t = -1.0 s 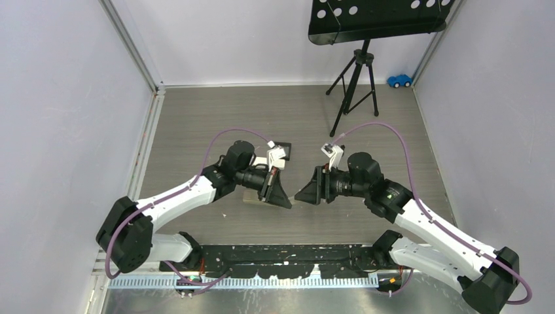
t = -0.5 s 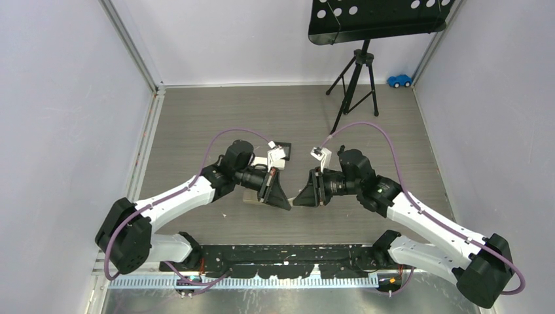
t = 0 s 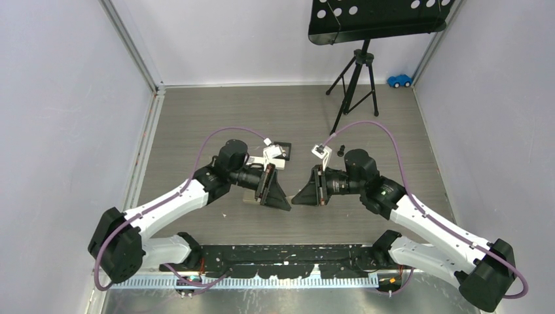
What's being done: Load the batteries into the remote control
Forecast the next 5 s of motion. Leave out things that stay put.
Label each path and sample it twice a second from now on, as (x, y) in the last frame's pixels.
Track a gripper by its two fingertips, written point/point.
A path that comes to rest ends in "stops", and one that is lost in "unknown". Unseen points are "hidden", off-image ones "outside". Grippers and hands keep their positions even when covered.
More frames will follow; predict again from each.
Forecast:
beige battery cover: (289, 200) (284, 189) (273, 193) (264, 194) (264, 195) (264, 197) stops
robot's left gripper: (289, 202)/(291, 207) (253, 173)/(272, 175) (229, 191)/(246, 185) (234, 198)/(249, 192) (236, 197)/(249, 192) (237, 198)/(249, 194) (237, 198)/(249, 193) (233, 197)/(246, 193) (233, 197)/(245, 193) (233, 196)/(245, 192) (207, 184)/(231, 175)
robot's right gripper: (293, 200)/(294, 199) (289, 190)/(291, 190) (277, 194)/(279, 196) (269, 193)/(271, 194) (268, 196)/(270, 198) (267, 197)/(270, 199) (265, 196)/(275, 201) (272, 197)/(276, 199) (271, 198)/(272, 198) (270, 199)/(271, 200) (259, 197)/(277, 186)

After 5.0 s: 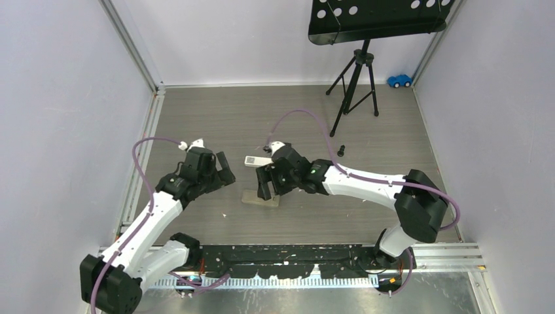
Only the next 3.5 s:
beige remote control: (261, 199) (261, 199) (261, 196) (262, 189) (264, 183) stops
beige battery cover: (266, 200) hidden hidden hidden hidden hidden (270, 183) (270, 183)
robot's left gripper: (211, 185)/(233, 176) (200, 182)/(224, 170) (203, 184)/(226, 172) (203, 184)/(227, 173) (202, 185)/(226, 174) (184, 170)/(211, 160) (153, 172)/(184, 165) (148, 179)/(180, 174)
robot's right gripper: (259, 195)/(277, 187) (266, 206)/(277, 189) (265, 206)/(269, 195) (267, 193)/(272, 181) (265, 191)/(274, 174) (299, 153)/(323, 141) (443, 153)/(466, 162) (427, 157)/(455, 165)

